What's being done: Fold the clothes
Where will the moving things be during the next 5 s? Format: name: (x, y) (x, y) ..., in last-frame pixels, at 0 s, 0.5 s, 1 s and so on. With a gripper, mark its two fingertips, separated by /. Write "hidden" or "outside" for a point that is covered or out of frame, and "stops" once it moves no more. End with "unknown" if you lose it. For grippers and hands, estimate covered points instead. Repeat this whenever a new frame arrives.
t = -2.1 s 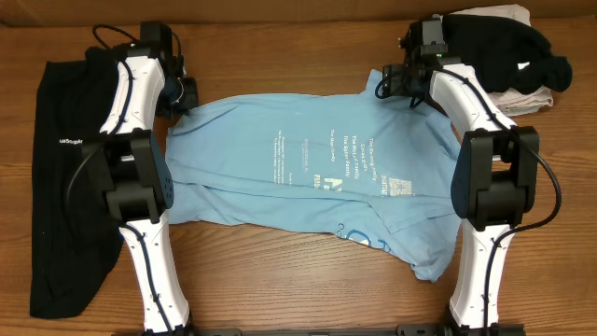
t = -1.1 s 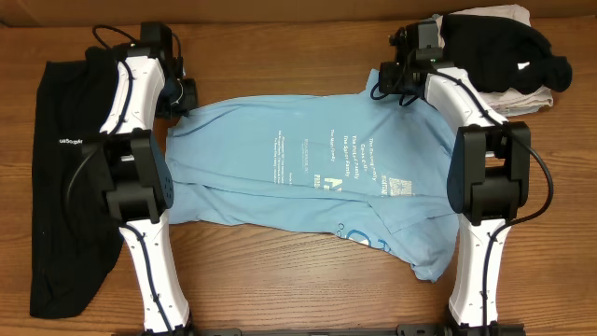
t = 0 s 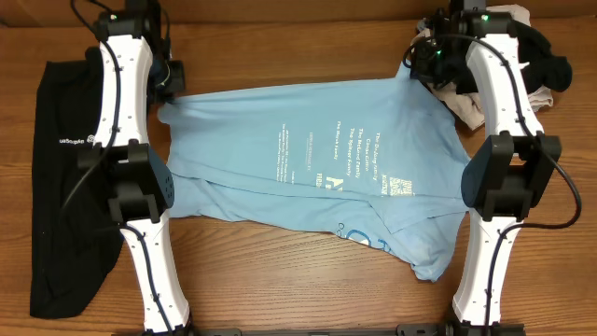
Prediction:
light blue printed T-shirt: (328, 162) (332, 174) (335, 186) (338, 198) stops
robot's left gripper: (169, 101)/(169, 101) (167, 117)/(167, 117) (176, 137)/(176, 137) (174, 149)/(175, 149) (171, 158)/(196, 158) (173, 151)/(204, 150) (173, 151)/(205, 150) (173, 151)/(205, 150) (173, 150)/(205, 148) (172, 150)/(206, 148) (171, 147)/(212, 147)
robot's right gripper: (414, 77)/(414, 77) (428, 102)/(428, 102) (444, 135)/(445, 135) (435, 187)/(439, 188) (425, 177)/(444, 183) (412, 140)/(442, 150) (409, 153)/(431, 158) (424, 159)/(424, 159) (445, 172)/(445, 172) (448, 220)/(448, 220) (425, 186)/(465, 208)

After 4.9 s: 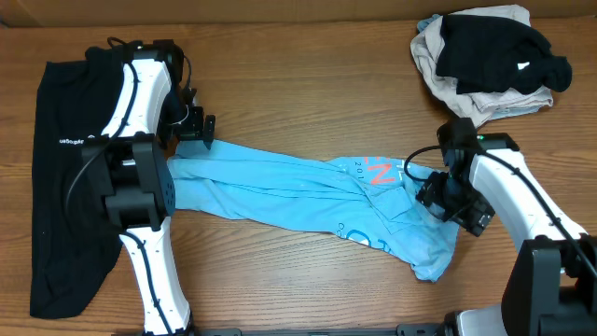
light blue printed T-shirt: (338, 199) (340, 199) (326, 195) (310, 190) (294, 185) (315, 192) (322, 194) stops
robot's left gripper: (169, 148)/(210, 146) (178, 167)/(215, 168) (179, 178)/(197, 178) (181, 168)/(182, 168) (167, 125)/(168, 125) (236, 139)/(237, 139) (275, 152)/(276, 153) (286, 156)/(298, 162) (259, 149)/(276, 155) (236, 159)/(271, 169) (253, 177)/(279, 185)
robot's right gripper: (430, 205)/(468, 227) (405, 164)/(446, 180) (402, 164)/(443, 180) (402, 160)/(442, 175) stops

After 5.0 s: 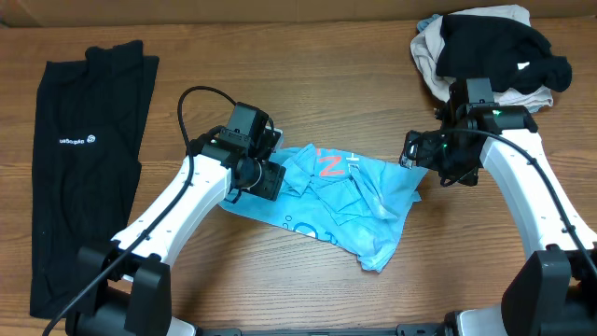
light blue printed T-shirt: (325, 196) (325, 196) (331, 195) (327, 196) (323, 196) (323, 196) (323, 196) (355, 195) (375, 183) (338, 194) (322, 202)
robot's left gripper: (253, 177)/(279, 185) (269, 189)/(270, 189) (301, 211)/(301, 211) (297, 204)/(325, 225) (262, 141)/(299, 154) (251, 144)/(289, 156) (250, 147)/(288, 159) (246, 146)/(285, 158) (237, 142)/(278, 155) (213, 134)/(258, 144) (201, 132)/(247, 139)
robot's right gripper: (401, 161)/(444, 174) (401, 161)/(444, 173) (401, 161)/(444, 173) (401, 162)/(444, 174) (388, 188)/(426, 204) (377, 202)/(405, 217) (382, 218)/(388, 222) (425, 205)/(425, 206) (437, 159)/(437, 159) (307, 175)/(310, 175) (279, 188)/(321, 184)

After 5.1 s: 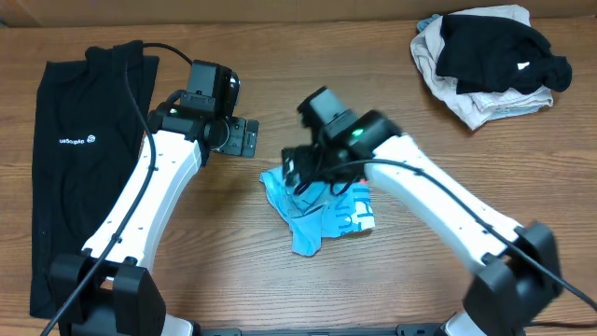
light blue printed T-shirt: (320, 203) (320, 202) (320, 200) (318, 195) (317, 192) (317, 191) (317, 191) (317, 191) (331, 186) (353, 176) (358, 174)
robot's left gripper: (201, 131)/(247, 138) (199, 125)/(245, 131) (179, 125)/(225, 127) (169, 124)/(217, 124) stops
robot's right gripper: (286, 176)/(329, 174) (303, 171)/(338, 168) (313, 176)/(317, 175) (284, 141)/(286, 141) (285, 163)/(325, 161) (328, 168)/(375, 175) (341, 202)/(385, 209) (356, 220)/(373, 222) (374, 206)/(374, 207) (383, 136)/(416, 149) (368, 160)/(401, 167)

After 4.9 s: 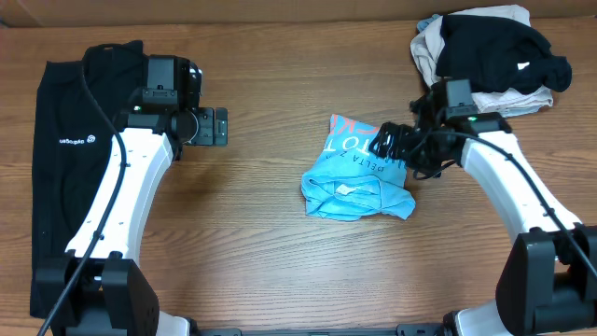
light blue printed T-shirt: (358, 174) (358, 173) (359, 172) (359, 171) (360, 169) (369, 161) (369, 160) (375, 158) (380, 155) (374, 149) (362, 141)
robot's right gripper: (370, 151)/(405, 163) (383, 185)/(388, 186) (389, 216)/(411, 221) (379, 210)/(396, 215) (398, 196)/(399, 196) (411, 173)/(438, 196) (391, 159)/(417, 192) (370, 165)/(399, 193) (406, 149)/(433, 175) (385, 155)/(412, 175) (379, 149)/(380, 150)

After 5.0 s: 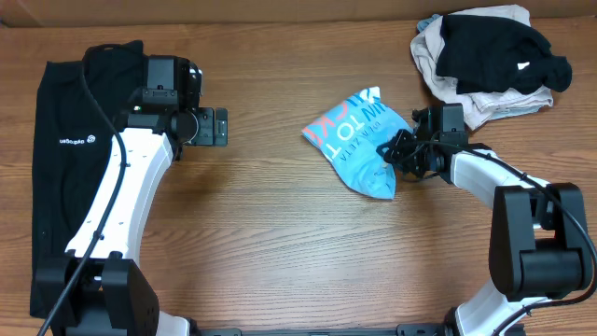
light blue printed T-shirt: (362, 141) (360, 121) (412, 41) (472, 29) (499, 41) (499, 46) (498, 47) (497, 50) stops
robot's right gripper: (379, 149)/(380, 150) (378, 106)/(379, 107) (440, 22)/(441, 23) outside (507, 40)/(509, 58) (503, 63)/(515, 96) (519, 41)/(552, 67) outside/(580, 0) (485, 56)/(526, 71) outside outside

